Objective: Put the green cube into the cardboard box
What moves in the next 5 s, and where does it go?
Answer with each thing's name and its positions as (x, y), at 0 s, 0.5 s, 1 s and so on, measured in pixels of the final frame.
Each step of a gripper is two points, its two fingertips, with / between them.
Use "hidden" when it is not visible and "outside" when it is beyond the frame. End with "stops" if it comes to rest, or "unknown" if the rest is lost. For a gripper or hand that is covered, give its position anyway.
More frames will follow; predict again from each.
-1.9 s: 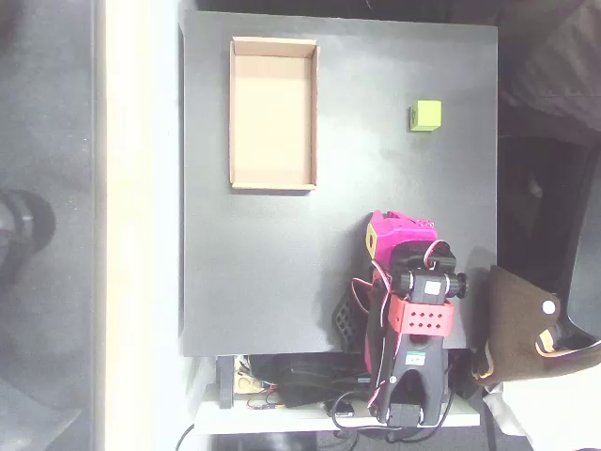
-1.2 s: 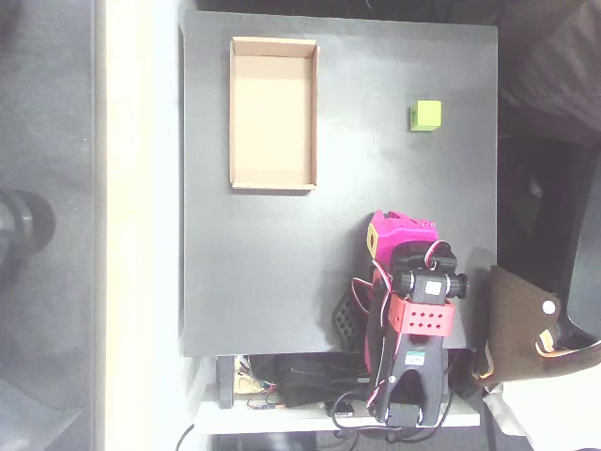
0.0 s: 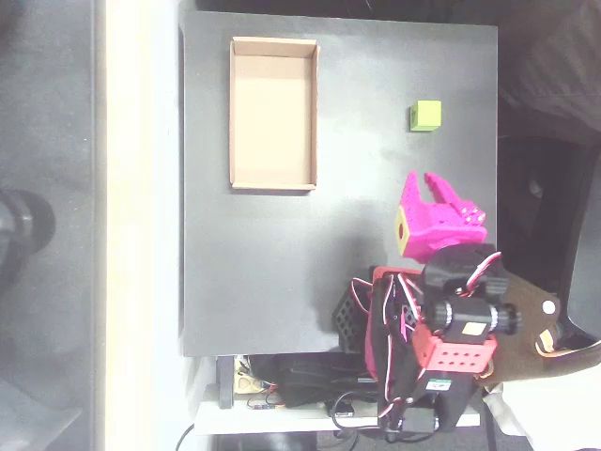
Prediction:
gripper: (416, 171)/(420, 171) (456, 88)/(462, 89) (458, 60)/(462, 61) (452, 72)/(482, 80) (437, 77)/(480, 88) (423, 78)/(464, 88) (411, 105)/(450, 113) (402, 117)/(441, 124) (401, 123)/(439, 131) (400, 123)/(433, 130) (402, 122)/(418, 126)

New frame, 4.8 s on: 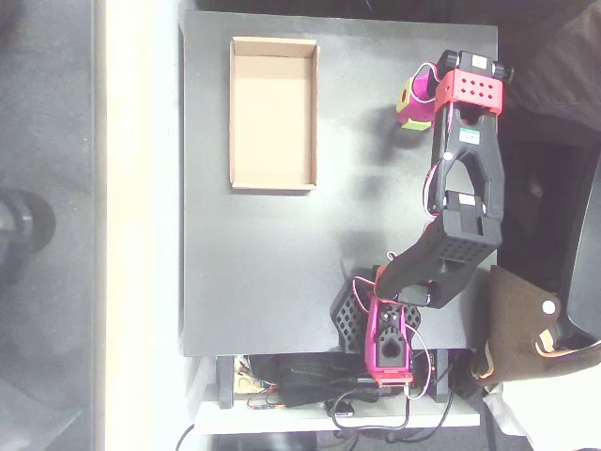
green cube: (417, 116) (426, 102) (382, 94) (325, 87) (268, 80) hidden hidden hidden hidden hidden hidden
gripper: (402, 122)/(418, 126) (407, 111)/(424, 114) (435, 63)/(456, 66) (351, 51)/(375, 47) (256, 92)/(277, 80) (251, 109)/(268, 97) (259, 134)/(275, 124) (263, 144)/(278, 134) (264, 144)/(285, 130) (263, 144)/(294, 123) (252, 106)/(289, 82)

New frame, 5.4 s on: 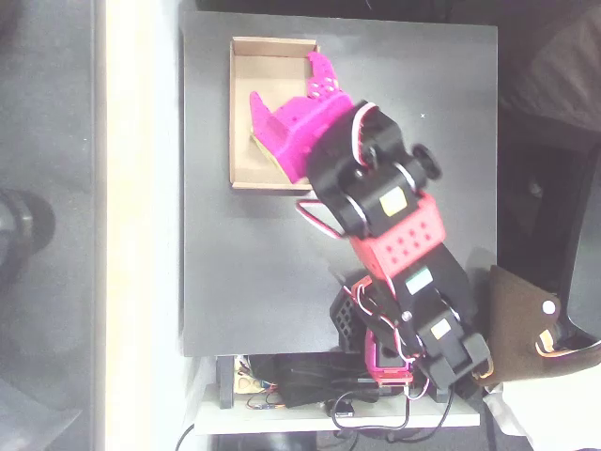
gripper: (256, 90)/(302, 61) (332, 61)/(389, 41) (448, 47)/(507, 48) (459, 95)/(481, 98) (433, 156)/(433, 156) (412, 170)/(412, 170) (389, 174)/(389, 174) (379, 189)/(379, 189) (375, 215)/(375, 215) stops

